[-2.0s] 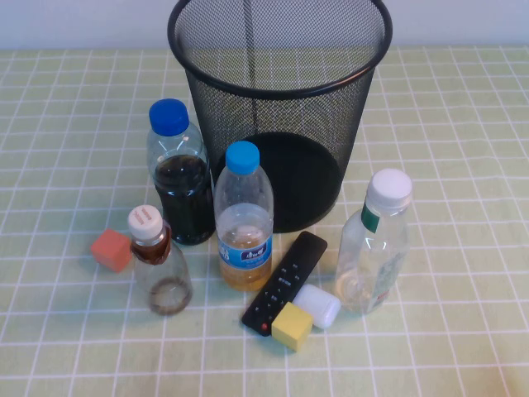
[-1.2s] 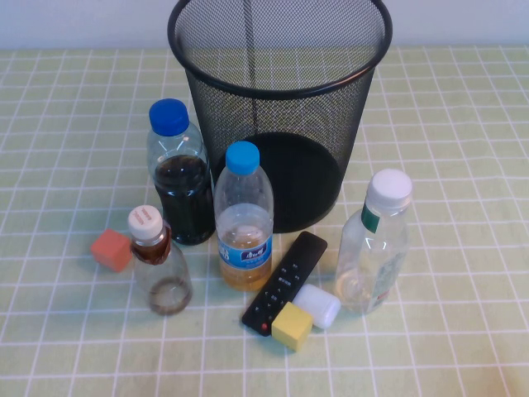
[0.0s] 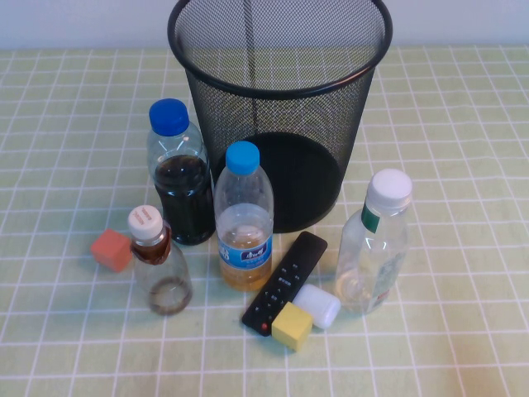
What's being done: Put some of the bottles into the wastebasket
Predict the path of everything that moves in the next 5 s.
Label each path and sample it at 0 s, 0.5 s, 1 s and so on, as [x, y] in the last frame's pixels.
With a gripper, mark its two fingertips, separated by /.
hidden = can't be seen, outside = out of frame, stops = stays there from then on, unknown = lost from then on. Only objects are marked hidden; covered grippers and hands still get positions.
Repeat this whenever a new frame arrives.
clear bottle with white cap and green label: [373, 246] [373, 246] [373, 246] [373, 246] [373, 246] [373, 246] [384, 255] [427, 252] [483, 130] [370, 9] [304, 44]
right gripper: outside outside [488, 292]/[491, 285] [437, 261]/[450, 252] [400, 227]/[436, 210] [364, 192]/[422, 168] [360, 196]/[413, 176] [402, 180]/[449, 164] [498, 60]/[527, 48] outside outside

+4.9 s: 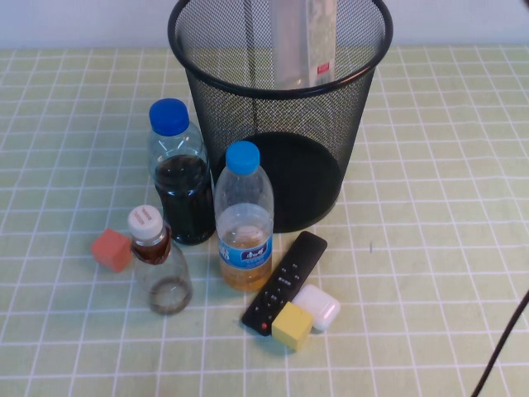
clear bottle with white cap and green label: [303, 29] [302, 89] [290, 79] [301, 56] [276, 98] [260, 130] [261, 144] [264, 147] [268, 148] [274, 149] [278, 150]

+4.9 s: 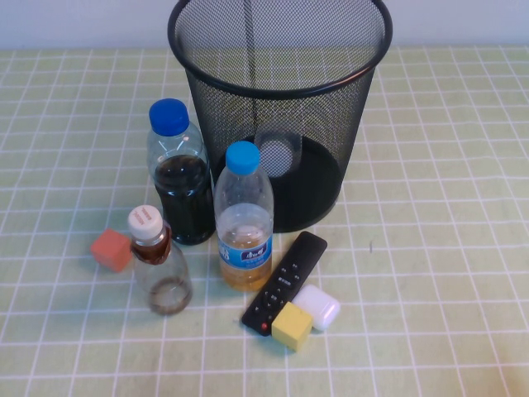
left gripper: outside outside outside outside [31, 284]/[42, 289] [63, 265]/[76, 272] [103, 242]/[118, 251] [96, 208]/[156, 229] [112, 192]/[178, 210] [126, 197]/[186, 213] [135, 202]/[179, 217]

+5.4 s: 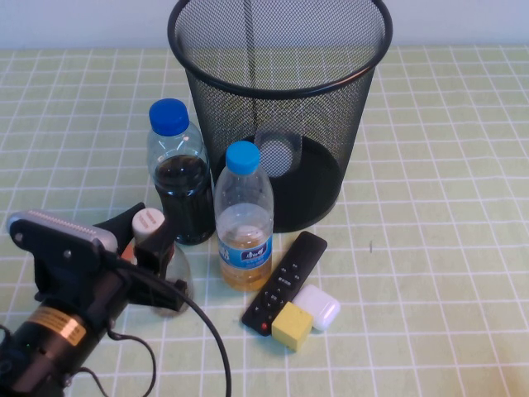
small bottle with white cap and brown neck label: [161, 265] [144, 170] [126, 74] [142, 18] [209, 22] [247, 51] [242, 116] [241, 129] stops

